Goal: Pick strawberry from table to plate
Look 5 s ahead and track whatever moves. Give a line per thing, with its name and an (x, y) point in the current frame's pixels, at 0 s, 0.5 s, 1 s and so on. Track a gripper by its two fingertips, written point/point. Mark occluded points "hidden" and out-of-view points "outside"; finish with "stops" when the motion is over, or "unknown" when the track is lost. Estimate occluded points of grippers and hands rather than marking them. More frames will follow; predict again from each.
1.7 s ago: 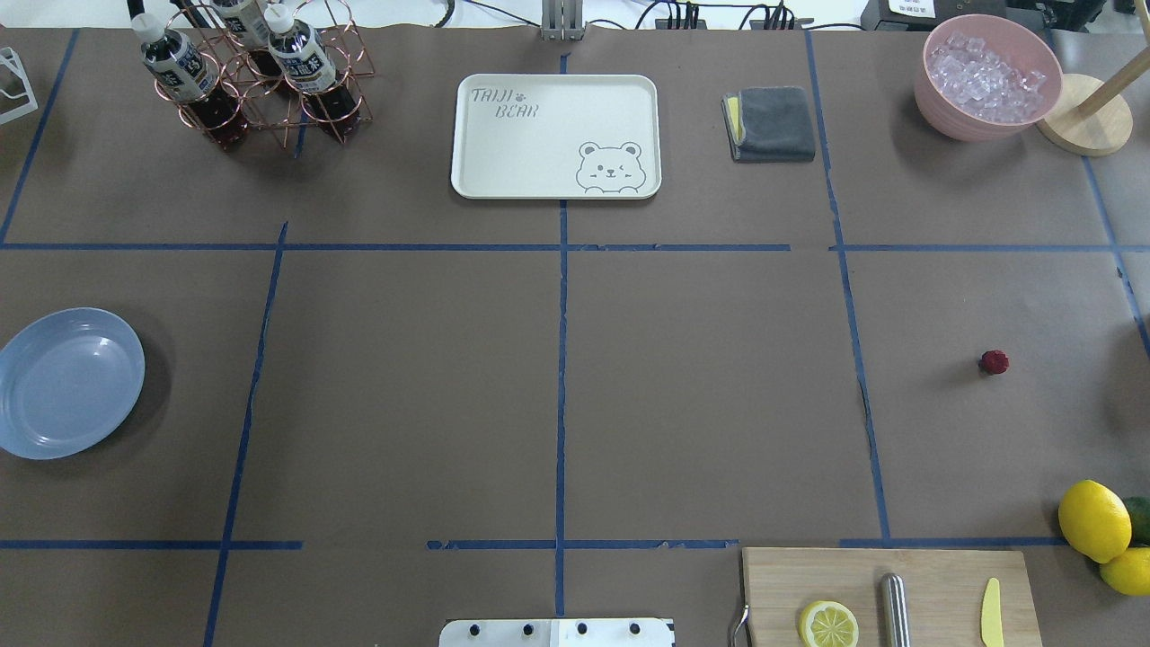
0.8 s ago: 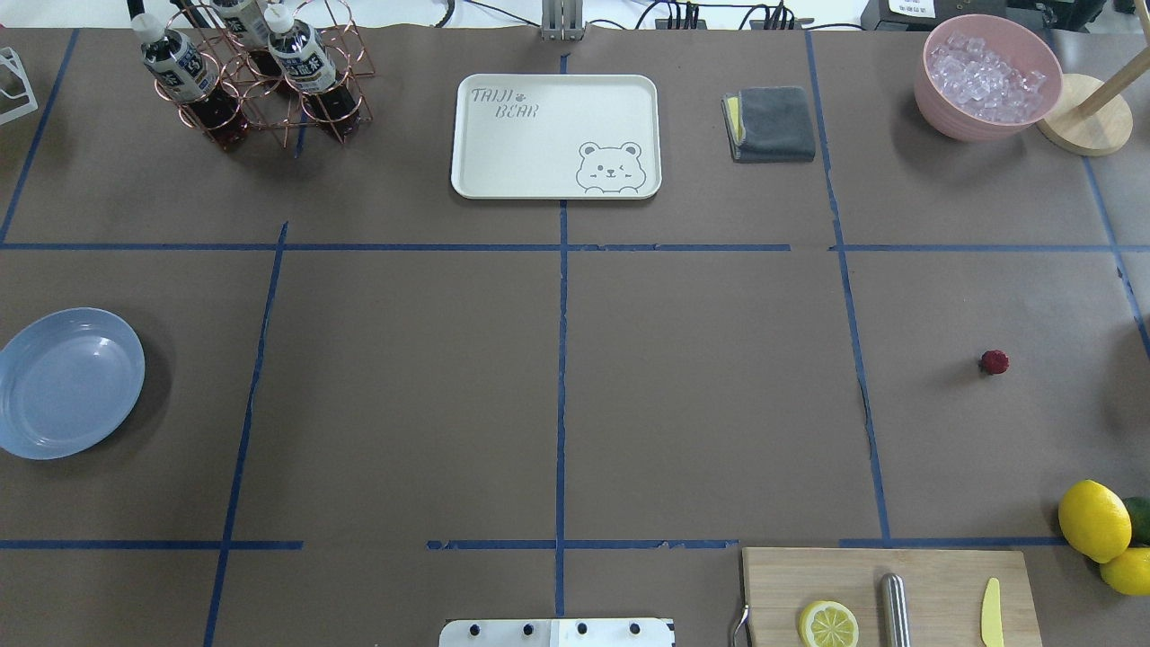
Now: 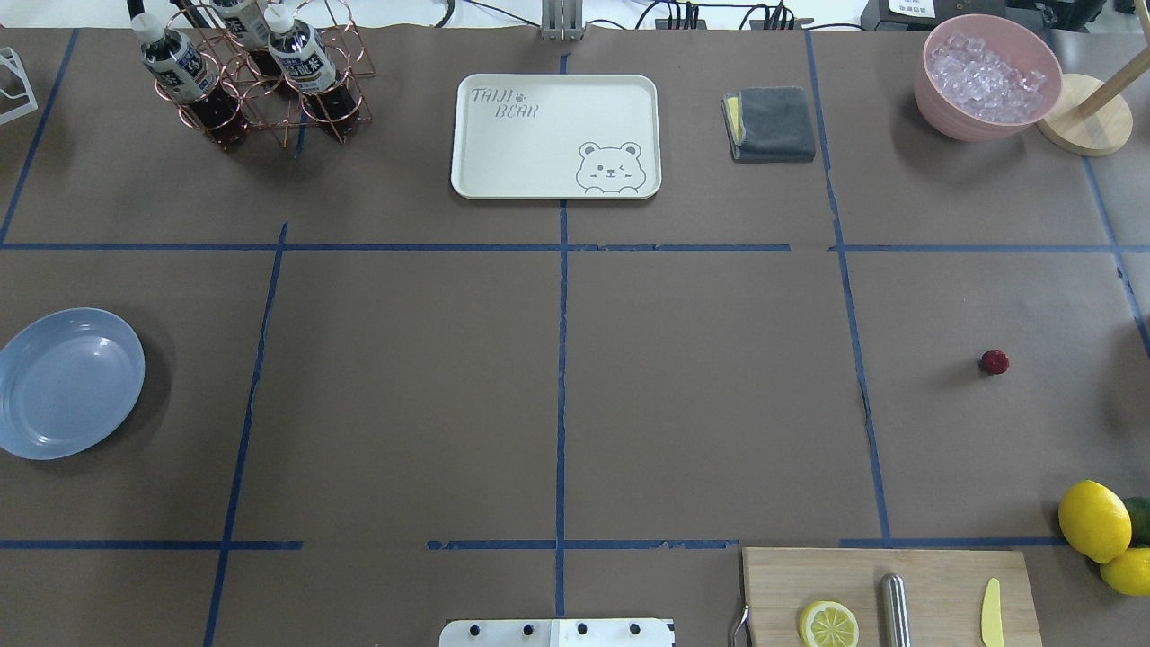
blue plate: (66, 383) (66, 383) (66, 383) (68, 383) (70, 383) (71, 383) (171, 363) (303, 337) (428, 331) (535, 374) (552, 382)
robot's left gripper: outside outside outside/(19, 347) outside/(34, 361) outside/(42, 368) (22, 358)/(39, 365) (52, 341)/(58, 343) (167, 305)/(171, 305) (372, 335)/(376, 335) (464, 374)/(468, 373) (482, 381)/(486, 381)

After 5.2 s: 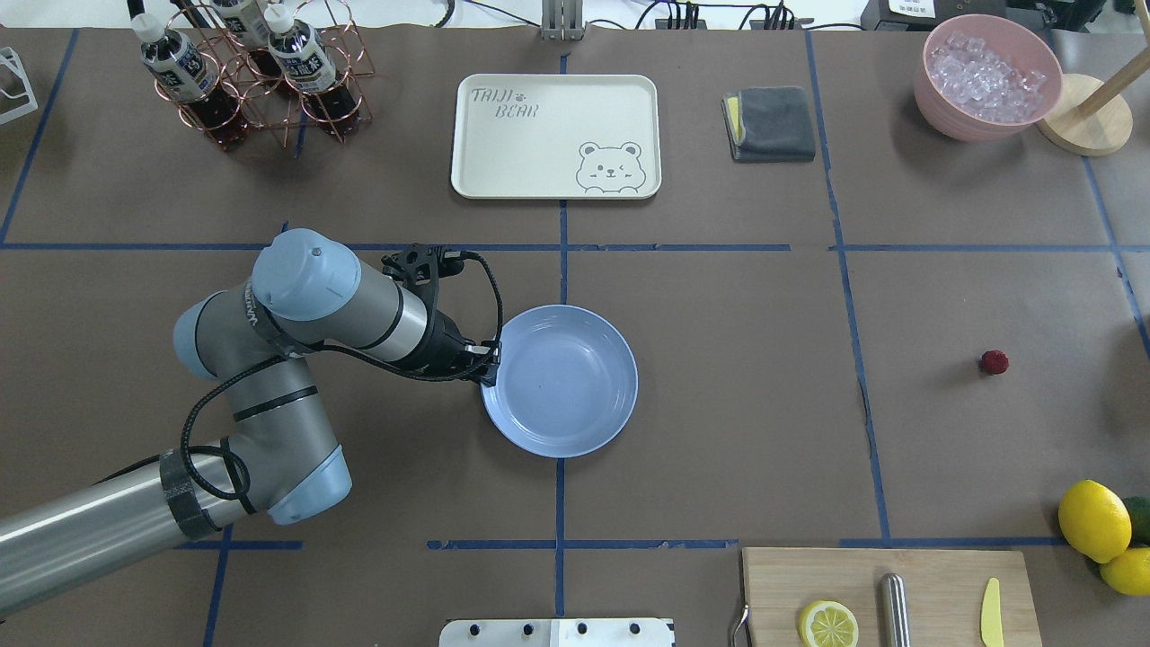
robot's left gripper: (490, 380)/(493, 379) (493, 383)/(497, 383) (495, 386)/(501, 385) (476, 384)/(521, 382) (455, 368)/(511, 363) (375, 308)/(430, 306) (323, 297)/(381, 301) stops
robot's right gripper: outside outside outside outside outside (1051, 330)/(1118, 328) (979, 362)/(1040, 361) (968, 364)/(1022, 361) (970, 363)/(1014, 361) (977, 362)/(1005, 361) (965, 354)/(987, 354)

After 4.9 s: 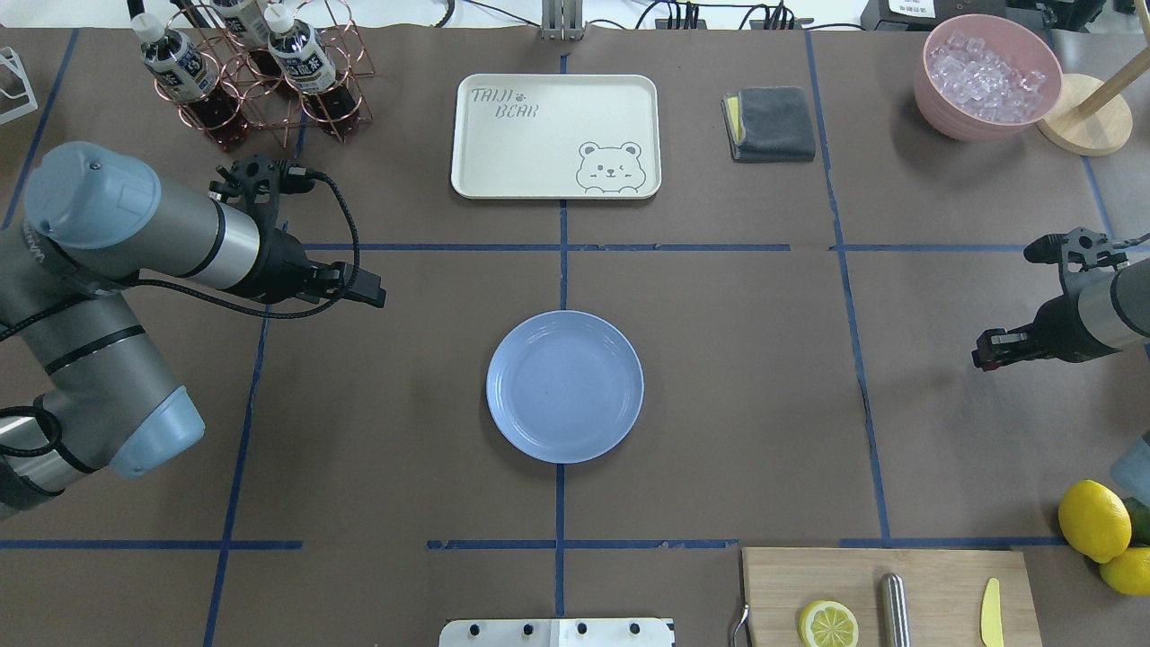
red strawberry: (986, 358) (854, 340) (661, 374) hidden hidden hidden (568, 386) stops
robot's left gripper: (324, 296)/(382, 300) (322, 293)/(381, 297) (317, 296)/(376, 300) (316, 297)/(374, 301) (316, 297)/(375, 300) (316, 297)/(375, 301) (316, 297)/(375, 301) (250, 289)/(308, 299) (47, 262)/(104, 291) outside outside
robot's right gripper: (970, 357)/(992, 356) (839, 336)/(861, 341) (645, 369)/(669, 376) (552, 390)/(575, 398) (549, 383)/(571, 392) (556, 385)/(577, 393) (544, 379)/(587, 395) (612, 337)/(678, 364) (835, 288)/(907, 304) (1061, 277)/(1134, 277) outside

